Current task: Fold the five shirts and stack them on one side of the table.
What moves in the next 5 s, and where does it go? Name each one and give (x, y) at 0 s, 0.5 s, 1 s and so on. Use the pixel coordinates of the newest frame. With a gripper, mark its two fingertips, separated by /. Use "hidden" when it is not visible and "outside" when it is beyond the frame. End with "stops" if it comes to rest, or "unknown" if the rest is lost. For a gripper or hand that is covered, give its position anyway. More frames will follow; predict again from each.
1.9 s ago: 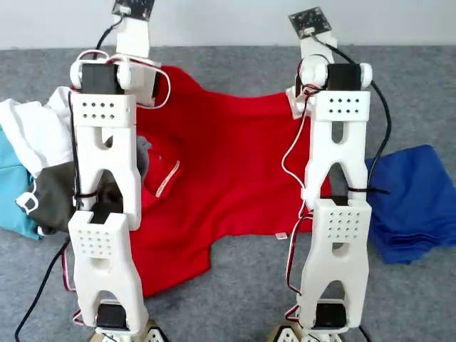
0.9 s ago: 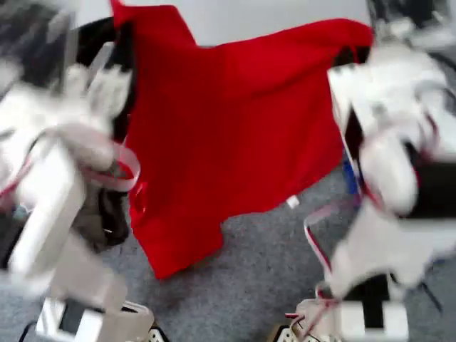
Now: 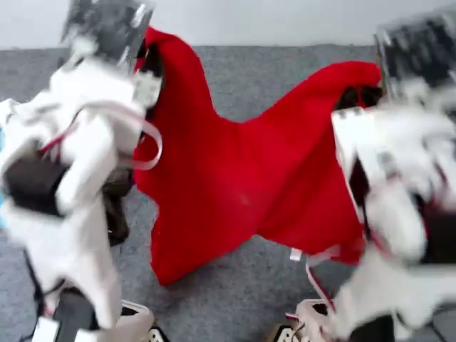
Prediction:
red shirt: (246, 164) (232, 153) (217, 148) (221, 140) (221, 142) (218, 150) (217, 160) (217, 185) (216, 191) (216, 193) (215, 195)
left gripper: (142, 44)/(154, 46) (144, 39)/(152, 41) (128, 46)/(135, 47) (141, 27)/(147, 29) (140, 34)/(147, 36) (131, 59)/(137, 60) (122, 81)/(128, 82) (120, 142)/(126, 144) (120, 188)/(126, 190) (120, 219)/(126, 222) (119, 210)/(132, 219)
right gripper: (351, 88)/(364, 86) (320, 83)/(328, 81) (300, 77)/(306, 76) (298, 71)/(305, 69) (303, 76)/(309, 75) (310, 89)/(317, 88) (314, 109)/(320, 107) (313, 152)/(319, 151) (309, 190)/(316, 188) (311, 205)/(317, 204) (319, 183)/(332, 180)

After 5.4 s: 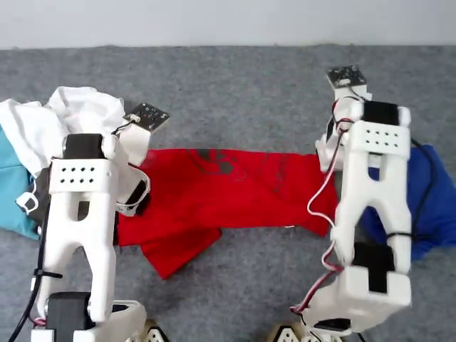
red shirt: (215, 197) (215, 196) (215, 196) (228, 185) (233, 181) stops
left gripper: (118, 203)/(137, 217) (118, 202)/(137, 217) (118, 202)/(138, 216) (118, 202)/(138, 216) (133, 210)/(153, 225) (150, 219)/(170, 236) (130, 214)/(150, 227) (126, 213)/(148, 226) (129, 213)/(150, 225) stops
right gripper: (325, 165)/(345, 161) (318, 163)/(332, 160) (312, 161)/(318, 160) (320, 137)/(326, 136) (325, 127)/(334, 126) (328, 133)/(342, 132) (321, 177)/(341, 177) (318, 189)/(339, 189) (319, 207)/(339, 207) (323, 211)/(340, 211) (320, 212)/(329, 212)

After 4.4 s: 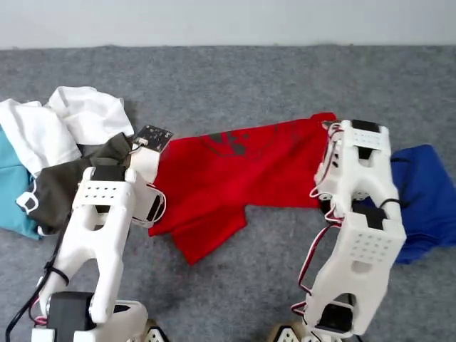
red shirt: (234, 180) (234, 180) (234, 180) (234, 180) (234, 180) (234, 180) (234, 180) (234, 179) (234, 179) (223, 165) (212, 150)
left gripper: (131, 215)/(152, 226) (131, 215)/(152, 226) (132, 219)/(153, 230) (137, 226)/(157, 237) (136, 211)/(157, 222) (139, 215)/(158, 226) (143, 210)/(157, 219) (145, 200)/(156, 207) (148, 191)/(155, 194) (117, 149)/(125, 151) (85, 106)/(96, 107)
right gripper: (324, 211)/(342, 211) (321, 212)/(331, 212) (320, 214)/(328, 214) (321, 215)/(328, 215) (321, 215)/(328, 215) (321, 215)/(328, 215) (321, 215)/(328, 215) (321, 215)/(328, 215) (321, 215)/(328, 215) (331, 168)/(339, 168) (341, 121)/(351, 121)

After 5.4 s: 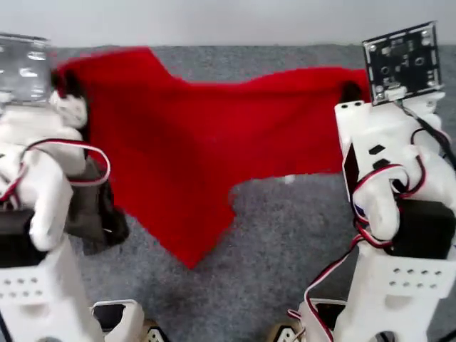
red shirt: (203, 139) (201, 140) (207, 200) (211, 179) (217, 147) (219, 140) (218, 156) (216, 167) (217, 183) (218, 187) (221, 189)
left gripper: (60, 73)/(72, 73) (3, 50)/(17, 52) (15, 103)/(29, 107) (86, 53)/(100, 55) (127, 16)/(137, 16) (139, 23)/(147, 23) (132, 61)/(139, 62) (119, 92)/(126, 93) (117, 148)/(124, 150) (120, 186)/(127, 187) (126, 202)/(133, 204)
right gripper: (349, 83)/(361, 83) (374, 95)/(395, 93) (369, 147)/(394, 144) (339, 110)/(350, 108) (324, 71)/(333, 69) (321, 64)/(328, 63) (320, 89)/(327, 88) (317, 116)/(323, 115) (318, 154)/(324, 153) (320, 194)/(326, 193) (324, 210)/(331, 209)

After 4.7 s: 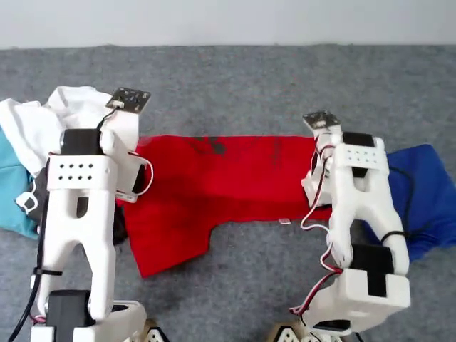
left gripper: (121, 193)/(128, 195) (130, 207)/(136, 210) (132, 219)/(138, 222) (133, 231)/(140, 234) (128, 220)/(141, 228) (123, 209)/(142, 222) (123, 209)/(142, 221) (123, 209)/(142, 221) (124, 213)/(143, 225) stops
right gripper: (318, 205)/(325, 204) (328, 213)/(335, 212) (326, 217)/(332, 217) (324, 221)/(331, 221) (320, 201)/(334, 200) (316, 182)/(336, 179) (310, 171)/(331, 168) (305, 161)/(326, 158) (301, 156)/(322, 153) (308, 169)/(321, 166) (313, 170)/(320, 168)

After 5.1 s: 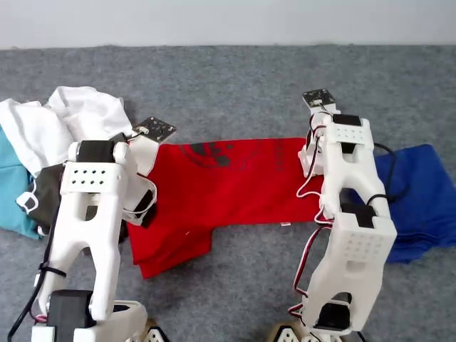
red shirt: (224, 193) (237, 190) stops
left gripper: (126, 215)/(145, 227) (126, 215)/(145, 228) (138, 222)/(156, 236) (144, 243)/(161, 258) (148, 258)/(163, 272) (150, 247)/(166, 260) (152, 224)/(168, 238) (154, 204)/(170, 220) (153, 198)/(170, 214) (155, 187)/(172, 203) (153, 190)/(170, 201)
right gripper: (313, 170)/(320, 168) (331, 159)/(338, 159) (337, 163)/(348, 162) (326, 165)/(343, 164) (318, 167)/(337, 165) (318, 171)/(336, 169) (317, 176)/(335, 175) (313, 194)/(331, 192) (296, 192)/(315, 189) (289, 191)/(308, 188) (289, 191)/(307, 188)

